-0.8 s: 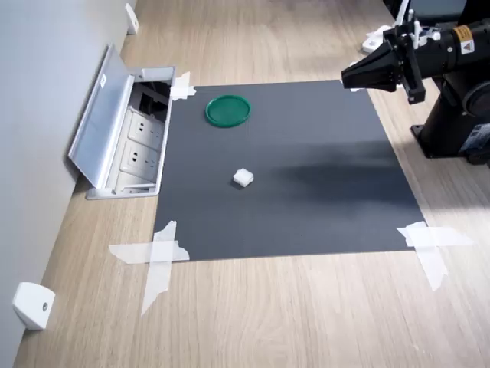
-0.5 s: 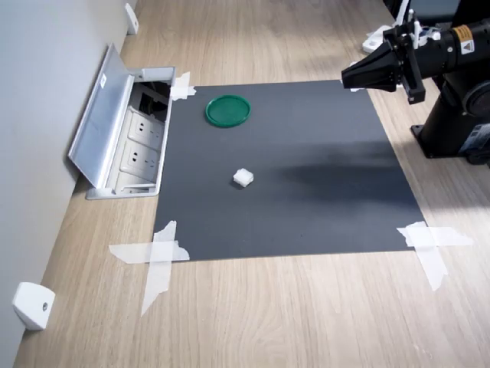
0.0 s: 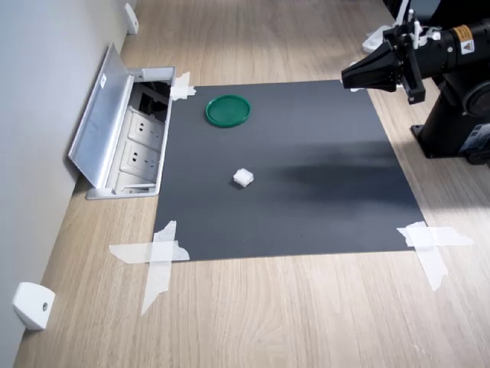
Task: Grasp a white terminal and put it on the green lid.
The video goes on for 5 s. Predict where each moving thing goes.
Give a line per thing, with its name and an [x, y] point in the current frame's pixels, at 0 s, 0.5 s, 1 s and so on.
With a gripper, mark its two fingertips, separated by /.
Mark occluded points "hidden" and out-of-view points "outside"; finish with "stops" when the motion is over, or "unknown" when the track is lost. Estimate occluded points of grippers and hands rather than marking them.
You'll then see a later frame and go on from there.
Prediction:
white terminal block: [243, 178] [243, 178] [243, 178] [243, 178] [243, 178] [243, 178] [243, 178] [243, 178] [243, 178] [244, 159] [247, 113]
black robot gripper: [342, 74]/[344, 83] [342, 74]/[344, 83] [336, 71]/[338, 79] [330, 67]/[333, 76] [315, 71]/[319, 78] [282, 93]/[288, 99] [250, 127]/[268, 140] [237, 154]/[264, 177] [235, 170]/[254, 189] [240, 157]/[250, 169] [245, 112]/[251, 122]

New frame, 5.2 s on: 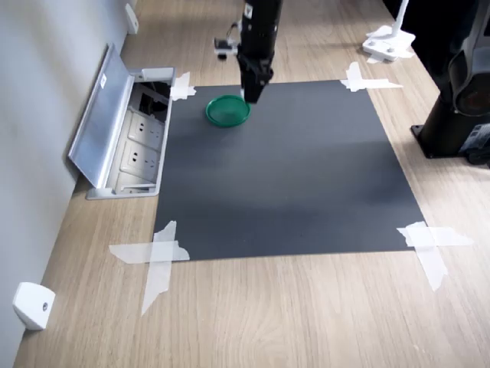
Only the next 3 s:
white terminal block: [248, 94] [243, 99] [237, 103] [233, 106] stops
black robot gripper: [247, 94]/[252, 103] [242, 98]/[246, 107] [236, 102]/[239, 112] [232, 103]/[235, 115] [231, 84]/[235, 97] [237, 27]/[242, 34] [327, 10]/[329, 17]

